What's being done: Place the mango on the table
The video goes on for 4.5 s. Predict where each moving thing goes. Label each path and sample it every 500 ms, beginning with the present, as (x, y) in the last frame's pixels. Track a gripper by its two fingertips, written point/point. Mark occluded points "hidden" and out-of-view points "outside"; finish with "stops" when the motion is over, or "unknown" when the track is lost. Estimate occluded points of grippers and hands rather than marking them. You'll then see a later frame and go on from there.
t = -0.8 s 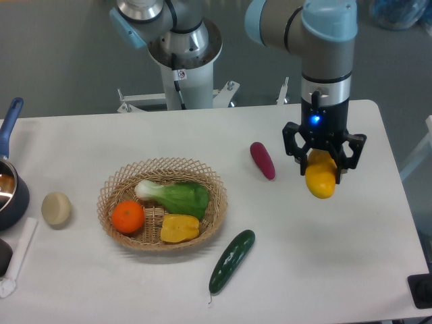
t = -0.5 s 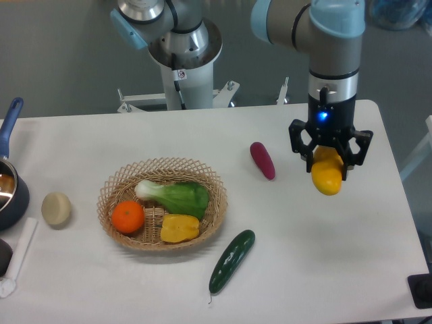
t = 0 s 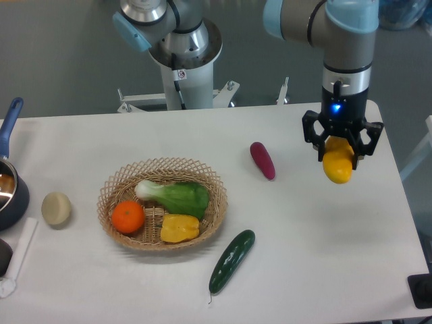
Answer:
yellow mango: (338, 159) (338, 153) (338, 160) (333, 166) (328, 171) (326, 173) (324, 175) stops
black two-finger gripper: (321, 157)/(356, 164) (323, 149)/(354, 157) (325, 154)/(353, 164) (321, 160)/(346, 171) (315, 164)/(342, 176) (311, 165)/(341, 178) (306, 166)/(340, 180) (325, 154)/(363, 168) (363, 133)/(404, 143) (388, 119)/(431, 126)

